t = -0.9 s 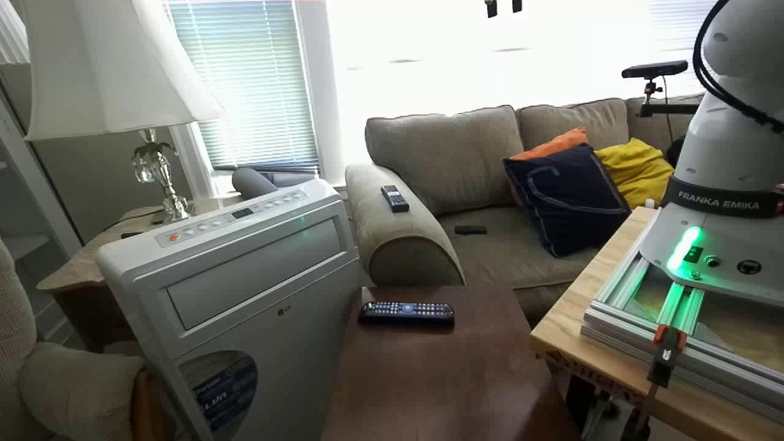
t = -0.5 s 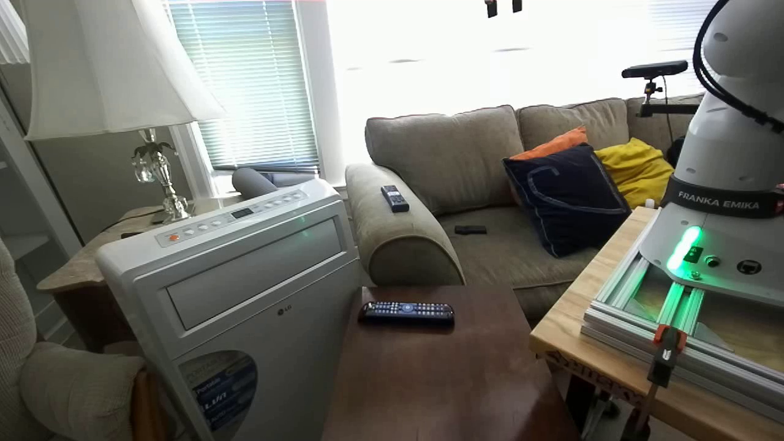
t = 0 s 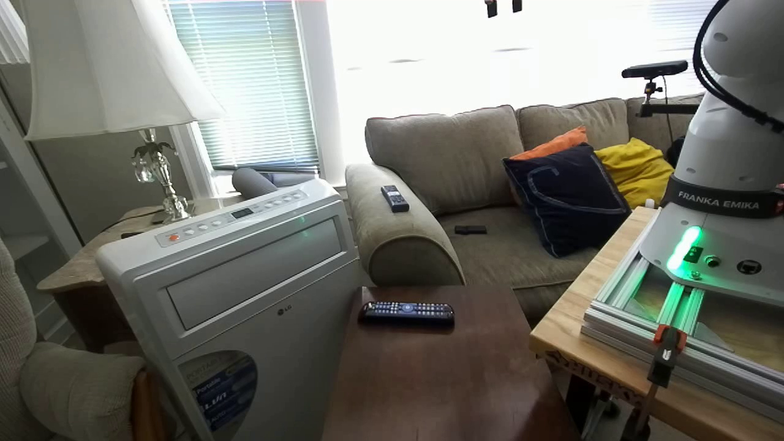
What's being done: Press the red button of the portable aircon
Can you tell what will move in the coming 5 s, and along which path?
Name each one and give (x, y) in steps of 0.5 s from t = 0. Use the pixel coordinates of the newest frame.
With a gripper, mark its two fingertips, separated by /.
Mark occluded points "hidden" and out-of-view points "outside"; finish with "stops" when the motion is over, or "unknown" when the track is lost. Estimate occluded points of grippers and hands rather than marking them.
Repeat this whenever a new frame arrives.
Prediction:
gripper: (517, 11)/(494, 16) (480, 8)/(459, 13) (387, 7)/(367, 11) (313, 16)/(295, 22) (272, 55)/(266, 62) (239, 96)/(239, 96) (234, 97)/(234, 97) (201, 143)/(201, 143) (190, 175)/(190, 175) (176, 194)/(176, 195) (175, 207)/(175, 207)

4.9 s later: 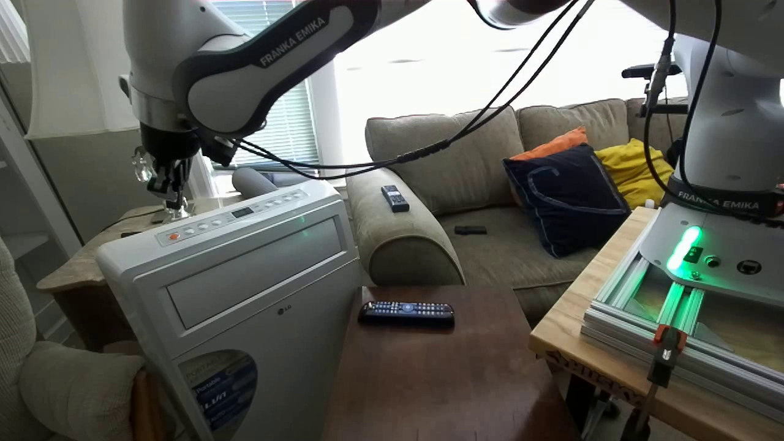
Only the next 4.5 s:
gripper: (175, 205)/(175, 205) (174, 216)/(174, 216) (173, 222)/(172, 222) (170, 224)/(170, 225) (170, 226)/(170, 226) (175, 230)/(175, 230) (176, 231)/(176, 232) (178, 231)/(178, 232) (146, 188)/(146, 188) (179, 92)/(172, 96)

